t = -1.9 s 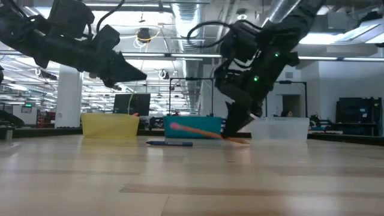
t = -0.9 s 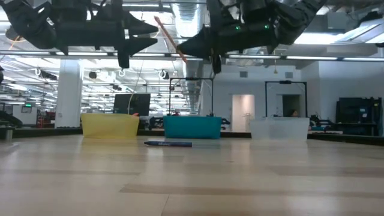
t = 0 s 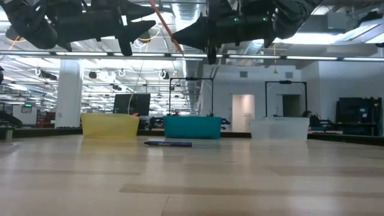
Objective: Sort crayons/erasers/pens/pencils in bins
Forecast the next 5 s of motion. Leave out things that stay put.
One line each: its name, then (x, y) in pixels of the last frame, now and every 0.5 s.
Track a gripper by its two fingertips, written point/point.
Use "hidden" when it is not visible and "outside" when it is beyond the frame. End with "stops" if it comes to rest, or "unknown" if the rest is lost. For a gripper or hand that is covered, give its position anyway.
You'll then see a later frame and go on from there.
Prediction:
orange pencil with pink eraser: (167, 27) (167, 25) (167, 26) (167, 40) (149, 64) (139, 79) (130, 94) (122, 109) (122, 121) stops
robot's left gripper: (156, 22)/(155, 12) (159, 14)/(158, 5) (165, 8)/(164, 7) (167, 23)/(167, 22) (160, 54)/(161, 54) (133, 85)/(133, 85) (132, 100)/(133, 100) (127, 107)/(128, 106) (126, 107)/(129, 106) (139, 83)/(139, 83) (145, 71)/(145, 71)
robot's right gripper: (173, 36)/(173, 36) (172, 33)/(172, 34) (172, 35)/(173, 35) (173, 38)/(176, 47) (181, 65)/(183, 69) (182, 68)/(182, 68) (182, 69)/(182, 69) (182, 69)/(182, 69) (183, 70)/(183, 70) (187, 78)/(187, 78) (201, 79)/(201, 79)

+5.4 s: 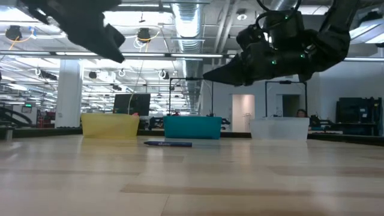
dark pen: hidden hidden hidden hidden hidden hidden hidden (7, 113) (84, 85) (153, 59) (166, 55)
robot's left gripper: (122, 61)/(122, 61) (65, 72)/(65, 72) outside outside outside outside outside outside (63, 112)/(61, 112) (153, 76)/(153, 75) (167, 71)/(167, 71)
robot's right gripper: (204, 76)/(204, 76) (199, 67)/(199, 67) (199, 66)/(199, 66) (198, 63)/(198, 63) (198, 63)/(198, 63) (198, 64)/(198, 64) (198, 64)/(198, 64) (200, 66)/(200, 66) (214, 73)/(214, 73) (205, 67)/(205, 67) (183, 50)/(186, 60)

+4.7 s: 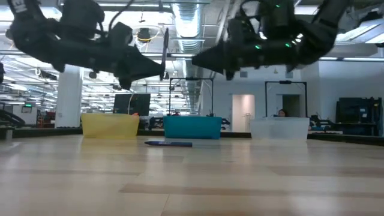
dark pen: (164, 55) (167, 56) (171, 52) (176, 46) (180, 44) (180, 47) (185, 55) (192, 80) (191, 109) (190, 115) (190, 115)
robot's left gripper: (164, 71)/(164, 71) (168, 71)/(168, 71) (168, 70)/(168, 69) (176, 58)/(176, 57) (181, 64)/(181, 64) (181, 64)/(182, 62) (178, 70)/(180, 65) (163, 75)/(163, 75) (162, 77)/(162, 77) stops
robot's right gripper: (191, 57)/(192, 60) (179, 52)/(184, 62) (174, 38)/(178, 50) (171, 36)/(176, 48) (172, 40)/(177, 50) (174, 44)/(174, 46) (178, 50)/(178, 51) (190, 84)/(191, 84) (186, 115)/(186, 115) (188, 121)/(188, 120) (189, 121)/(189, 121)

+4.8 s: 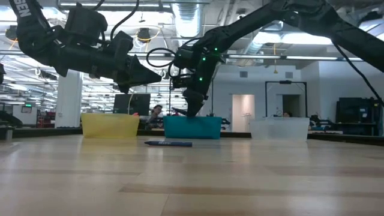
teal plastic bin: (193, 127) (193, 127) (194, 127) (196, 127) (202, 128) (203, 128) (203, 128) (203, 128) (197, 127) stops
robot's left gripper: (162, 80)/(162, 80) (162, 80)/(162, 80) (162, 80)/(162, 80) (162, 80)/(162, 80) (161, 82)/(161, 82) (161, 84)/(161, 84) (160, 86)/(160, 86) (159, 87)/(159, 87) (161, 94)/(161, 94) (168, 92)/(167, 92) (180, 121)/(176, 120)
robot's right gripper: (189, 121)/(189, 121) (191, 124)/(191, 124) (199, 125)/(199, 125) (198, 124)/(199, 124) (197, 129)/(197, 129) (197, 116)/(198, 116) (219, 102)/(219, 102) (234, 121)/(234, 121) (232, 112)/(232, 112) (227, 87)/(227, 87) (230, 73)/(230, 73)

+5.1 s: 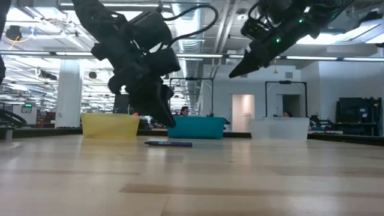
dark blue crayon: (169, 143) (169, 143) (167, 143) (157, 143) (128, 140) (160, 79) (166, 58) (164, 46) (167, 42) (173, 42) (182, 43)
robot's left gripper: (175, 126)/(171, 126) (167, 138)/(164, 139) (158, 151)/(155, 152) (148, 147)/(147, 147) (123, 141)/(122, 141) (157, 85)/(157, 85) (164, 62)/(164, 61) (165, 50)/(165, 49) (167, 44)/(167, 44) (168, 46)/(168, 45) (168, 56)/(168, 50)
robot's right gripper: (229, 75)/(229, 75) (228, 76)/(228, 76) (228, 76)/(228, 76) (230, 78)/(230, 78) (232, 86)/(232, 86) (225, 84)/(225, 85) (179, 45)/(180, 58) (172, 32)/(177, 45) (167, 25)/(170, 34) (168, 28)/(169, 30) (175, 36)/(176, 37)

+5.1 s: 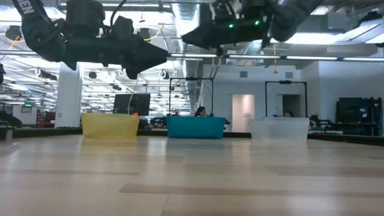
dark blue crayon: (184, 43) (260, 89) hidden hidden hidden hidden hidden hidden hidden hidden hidden
robot's left gripper: (167, 59)/(168, 54) (167, 60)/(168, 56) (167, 60)/(168, 57) (167, 60)/(168, 57) (167, 62)/(168, 59) (164, 59)/(164, 59) (141, 49)/(141, 49) (118, 44)/(118, 44) (106, 42)/(106, 42) (106, 53)/(106, 53) (107, 61)/(107, 61)
robot's right gripper: (182, 37)/(183, 38) (252, 87)/(253, 87) (267, 128)/(268, 127) (270, 132)/(272, 132) (270, 133)/(275, 133) (264, 110)/(266, 110) (243, 78)/(243, 78) (265, 60)/(265, 60) (279, 52)/(279, 52) (294, 59)/(294, 59) (294, 65)/(294, 65)

